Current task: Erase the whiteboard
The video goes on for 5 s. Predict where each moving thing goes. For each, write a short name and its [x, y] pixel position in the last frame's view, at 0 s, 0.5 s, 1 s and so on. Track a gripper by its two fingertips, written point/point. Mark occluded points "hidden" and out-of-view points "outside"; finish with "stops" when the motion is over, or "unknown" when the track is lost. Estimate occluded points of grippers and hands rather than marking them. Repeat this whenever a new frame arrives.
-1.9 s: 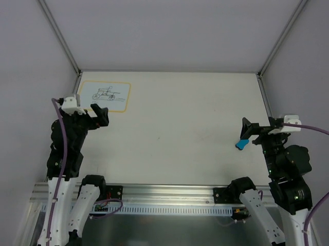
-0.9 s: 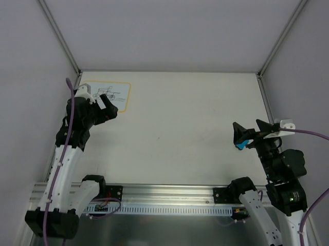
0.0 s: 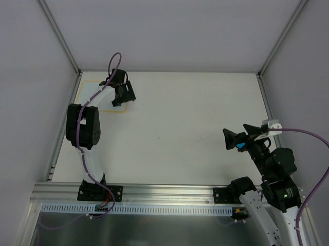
yellow-framed whiteboard: [103, 96] [103, 96] [107, 98] [145, 122] [162, 134] [164, 136] stops
robot's left gripper: [121, 104]/[133, 100] [124, 109]/[132, 107] [130, 111]/[134, 109] [172, 138]/[176, 137] [194, 155]/[199, 155] [171, 127]/[185, 125] [130, 128]/[146, 125] [121, 129]/[139, 130] stops
robot's right gripper: [224, 128]/[244, 124] [224, 129]/[243, 125] [225, 129]/[245, 125] [229, 130]/[249, 126] [230, 130]/[251, 126] [226, 124]/[246, 125] [244, 127]/[260, 139] [241, 138]/[253, 148] [237, 140]/[246, 147] stops

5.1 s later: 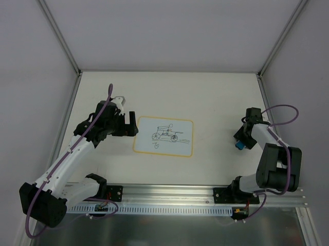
yellow-framed whiteboard: [164, 136] [164, 136] [164, 136] [164, 136] [170, 138] [174, 138] [176, 137] [177, 135] stops
blue eraser: [242, 143] [241, 142] [206, 127] [183, 137] [189, 138] [192, 139] [185, 140] [172, 137] [197, 134] [193, 138] [172, 142]
robot's left gripper: [120, 129]/[138, 130] [121, 130]/[139, 131] [124, 137]/[140, 136] [124, 143]/[139, 141] [131, 147]/[139, 146] [141, 145]/[145, 144] [147, 142]/[147, 142] stops
robot's right gripper: [238, 140]/[246, 146] [239, 141]/[244, 144] [197, 125]/[203, 125] [180, 137]/[185, 136] [190, 139]/[195, 138] [190, 139]/[196, 138] [179, 139]/[185, 138] [167, 138]/[172, 137] [197, 134]/[202, 135] [188, 137]/[193, 136] [168, 143]/[173, 143]

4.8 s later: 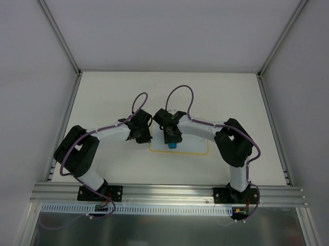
blue eraser: [172, 142] [170, 142] [194, 139] [208, 138] [182, 137] [170, 136] [180, 135] [177, 138] [179, 135] [193, 125] [170, 127]
robot's right gripper: [170, 143]/[175, 142] [168, 143]/[173, 143] [191, 138]/[196, 139] [206, 137]/[211, 139] [177, 134]/[182, 134] [164, 137]/[169, 137] [189, 133]/[194, 134] [167, 141]/[172, 141] [171, 138]/[177, 139] [190, 125]/[195, 125] [166, 128]/[171, 128]

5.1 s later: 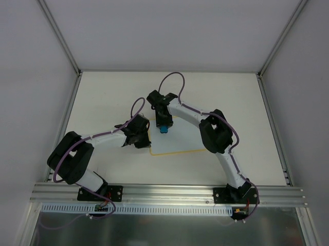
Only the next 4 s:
blue eraser: [163, 127] [181, 127] [208, 128] [226, 130] [246, 133] stops
robot's left gripper: [149, 146]/[150, 146] [149, 146]/[150, 146] [149, 146]/[150, 146] [142, 148]/[147, 147] [129, 136]/[147, 134] [119, 134]/[137, 131] [113, 129]/[132, 127] [70, 112]/[93, 107] [42, 125]/[66, 120]
robot's right gripper: [162, 128]/[167, 128] [183, 127]/[188, 127] [201, 126]/[206, 127] [231, 131]/[236, 133] [244, 131]/[249, 134] [239, 131]/[252, 140] [253, 112]/[270, 124] [270, 104]/[294, 114] [265, 117]/[293, 122]

